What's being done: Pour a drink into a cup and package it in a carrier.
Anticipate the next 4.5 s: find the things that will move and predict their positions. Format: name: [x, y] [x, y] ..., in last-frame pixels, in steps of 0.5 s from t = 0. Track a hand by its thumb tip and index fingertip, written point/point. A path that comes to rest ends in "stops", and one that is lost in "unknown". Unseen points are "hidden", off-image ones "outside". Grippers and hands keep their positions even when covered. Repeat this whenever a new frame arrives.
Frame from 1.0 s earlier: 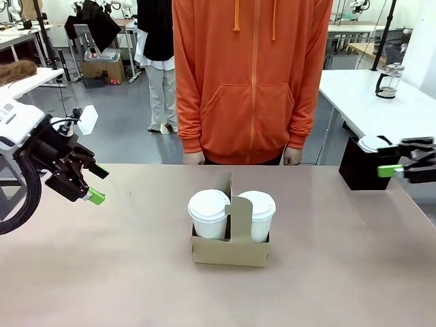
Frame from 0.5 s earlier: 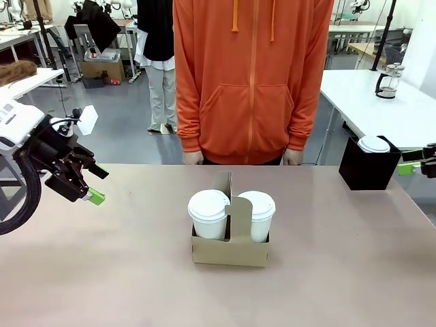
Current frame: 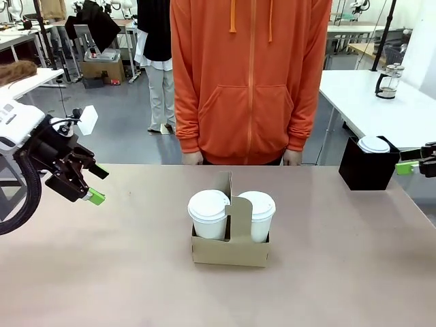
brown cardboard cup carrier: [230, 226] [230, 226] [232, 225] [274, 138] [323, 115] [373, 92] [393, 87] [400, 87] stops
white lidded paper cup: [209, 220] [209, 220] [211, 218] [272, 130] [318, 109] [363, 88] [385, 85] [394, 85] stops
white lidded paper cup: [255, 221] [255, 221] [257, 220] [288, 131] [336, 109] [383, 87] [399, 82] [404, 82] stops
hand on the left: [201, 166]/[196, 173] [217, 143]/[215, 154] [236, 188]/[230, 197] [293, 97]/[293, 103] [341, 81]/[343, 86] [390, 65]/[393, 68] [411, 62]/[416, 65] [399, 76]/[403, 79] [349, 109]/[347, 113] [318, 129]/[314, 133]
hand on the right: [285, 166]/[289, 172] [283, 163]/[287, 169] [274, 142]/[273, 146] outside outside outside outside outside outside outside

